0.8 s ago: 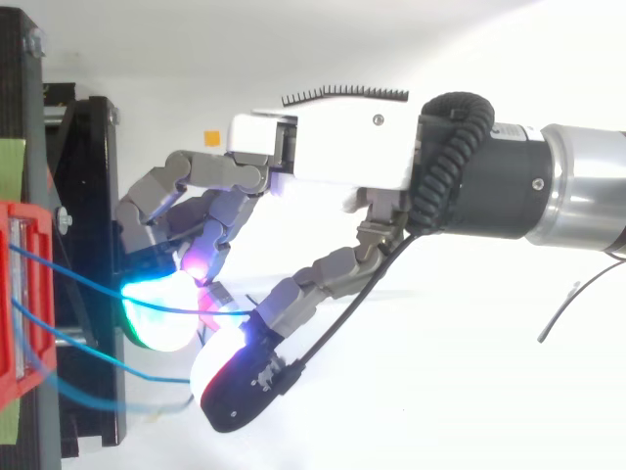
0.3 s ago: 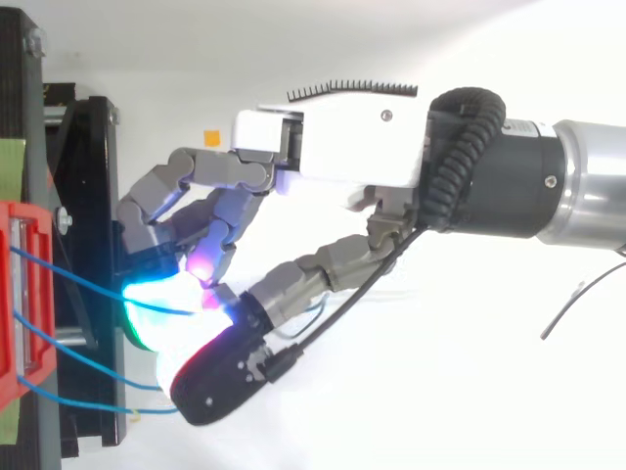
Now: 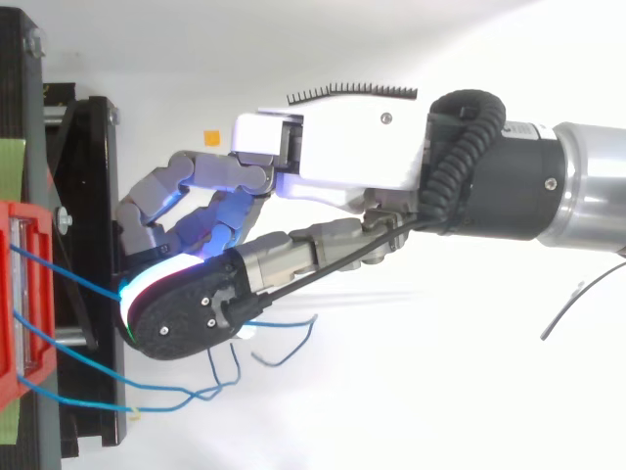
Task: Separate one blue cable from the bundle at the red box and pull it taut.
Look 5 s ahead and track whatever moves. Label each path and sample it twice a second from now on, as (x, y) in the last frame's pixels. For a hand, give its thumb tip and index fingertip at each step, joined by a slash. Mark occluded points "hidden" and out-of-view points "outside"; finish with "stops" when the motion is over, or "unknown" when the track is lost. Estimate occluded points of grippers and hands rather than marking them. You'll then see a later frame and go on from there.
blue cable: (188, 317) (184, 308) (186, 318) (190, 328) (192, 335) (193, 342) (208, 342) (229, 332) (256, 355) (270, 369) (266, 361)
robot hand: (135, 331)/(156, 343) (139, 335)/(164, 339) (159, 369)/(168, 347) (159, 380)/(171, 352) (172, 388)/(181, 361) (185, 396)/(192, 370) (229, 401)/(236, 377) (280, 393)/(271, 374) (290, 406)/(274, 386) (288, 419)/(269, 396) (288, 408)/(270, 387)

